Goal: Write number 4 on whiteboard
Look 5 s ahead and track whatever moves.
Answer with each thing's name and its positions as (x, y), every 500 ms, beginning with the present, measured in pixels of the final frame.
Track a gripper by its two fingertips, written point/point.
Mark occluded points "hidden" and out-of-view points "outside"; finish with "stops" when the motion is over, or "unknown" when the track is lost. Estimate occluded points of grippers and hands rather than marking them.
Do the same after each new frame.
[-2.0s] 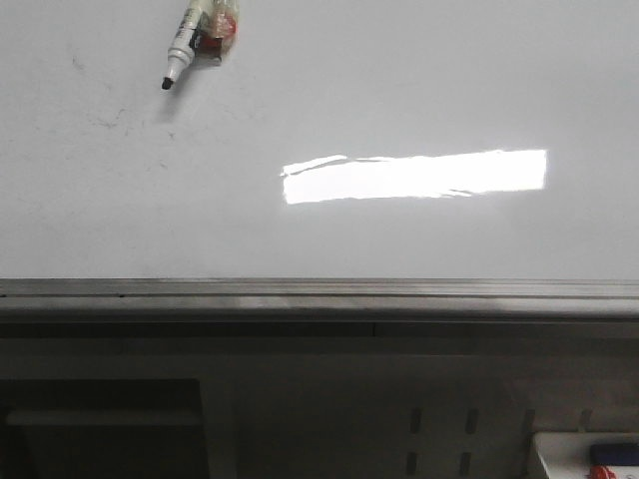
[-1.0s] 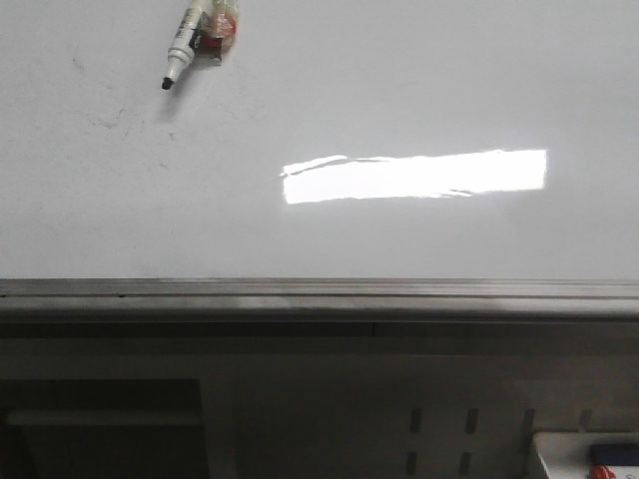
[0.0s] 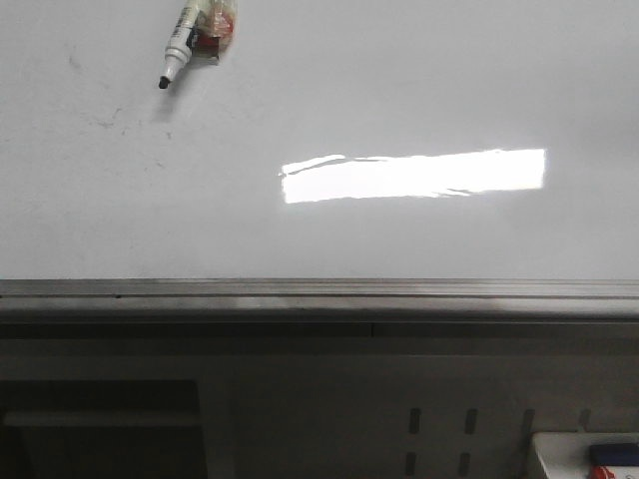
black-tipped marker with taped red magnet: (199, 13) (202, 13) (210, 13) (198, 11) (157, 5) (154, 15) (209, 49) (264, 82) (293, 93) (283, 72) (275, 48)
left gripper: outside outside outside (166, 51)/(135, 50) (111, 64)/(99, 39) (87, 89)/(86, 45) (111, 133)/(108, 77) (134, 176)/(129, 109) (149, 197)/(142, 120) (152, 184)/(144, 102) (153, 169)/(142, 81)
right gripper: outside outside outside outside outside outside outside outside (233, 52)/(304, 4) (255, 87)/(315, 13) (258, 94)/(313, 13)

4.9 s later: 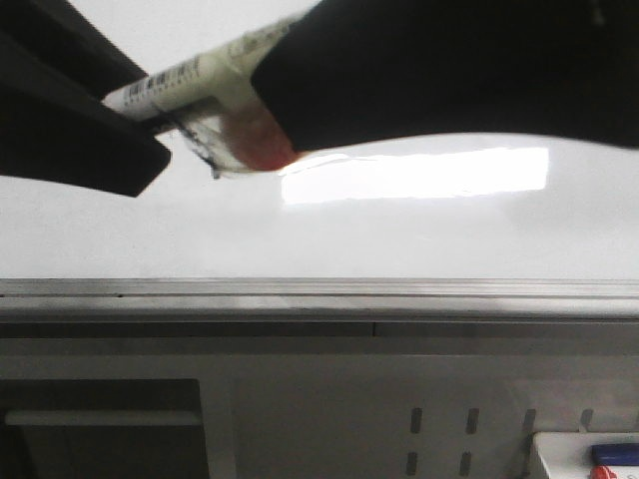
black-tipped marker with taped red magnet: (275, 55) (278, 34) (288, 32) (289, 26) (364, 77) (514, 83) (499, 58) (464, 22) (451, 40) (444, 49) (461, 22)
left gripper: (155, 174)/(145, 88) (152, 153)/(139, 61) (157, 137)/(145, 45) (155, 126)/(147, 37) (161, 156)/(165, 37) outside outside outside outside outside outside
right gripper: (273, 116)/(324, 20) (238, 74)/(297, 10) (258, 128)/(315, 35) (257, 126)/(315, 31) (328, 168)/(386, 58) (497, 150)/(544, 77) (486, 109)/(522, 63) (454, 62)/(497, 60) (444, 74)/(489, 71) (439, 78)/(485, 75) (453, 48)/(496, 53)

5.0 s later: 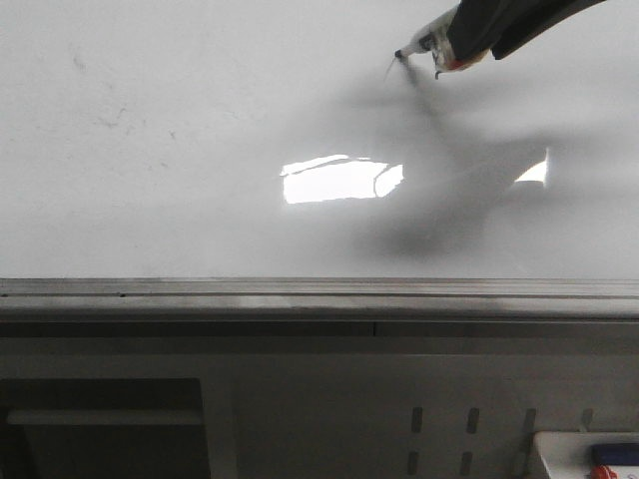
black-tipped marker with taped red magnet: (461, 22) (372, 84) (387, 100) (544, 78) (519, 0) (478, 22) (454, 110) (434, 181) hidden hidden (285, 0)
right gripper: (453, 48)/(496, 53) (365, 110)/(409, 116) (381, 126)/(428, 131) (549, 114)/(601, 118) outside (474, 46)/(520, 46) (454, 134)/(501, 133) (437, 205)/(486, 203) outside outside outside

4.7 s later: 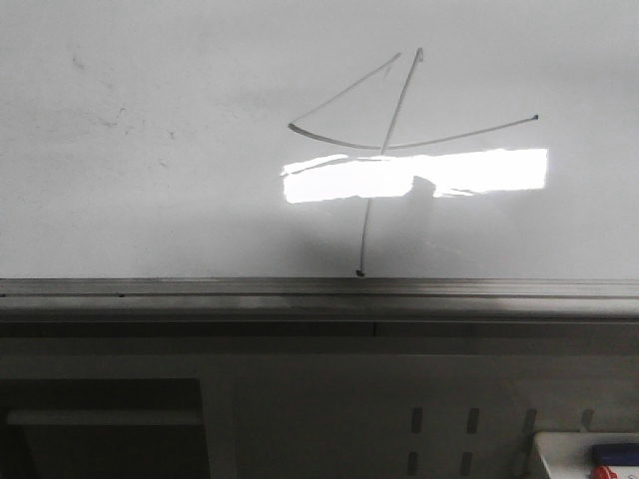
black-tipped marker with taped red magnet: hidden (285, 0) (207, 0) (155, 2) (147, 5) (152, 9) (173, 6) (156, 30) (152, 59) (148, 71) (131, 94)
left gripper: outside outside outside (116, 31)/(97, 0) (106, 38)/(95, 0) (110, 51)/(102, 0) (152, 40)/(133, 0) (167, 47)/(141, 20) (167, 85)/(160, 19) (173, 92)/(153, 37) (199, 82)/(103, 103)
right gripper: outside outside outside (219, 42)/(252, 10) (205, 69)/(245, 23) (211, 72)/(250, 25) outside outside outside outside outside

